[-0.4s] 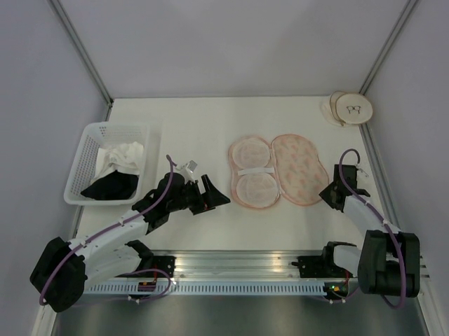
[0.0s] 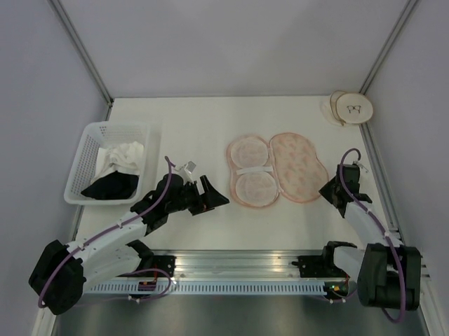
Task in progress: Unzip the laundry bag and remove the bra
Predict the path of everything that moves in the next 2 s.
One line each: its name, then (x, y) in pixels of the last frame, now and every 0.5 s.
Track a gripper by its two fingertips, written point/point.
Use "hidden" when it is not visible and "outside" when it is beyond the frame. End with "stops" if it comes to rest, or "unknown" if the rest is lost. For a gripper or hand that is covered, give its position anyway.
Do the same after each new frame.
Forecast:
pink patterned laundry bag: (276, 170) (262, 169) (253, 170) stops
robot's right gripper: (324, 191)/(324, 191) (276, 170)/(276, 170) (241, 194)/(253, 187) (252, 190)/(270, 191) unknown

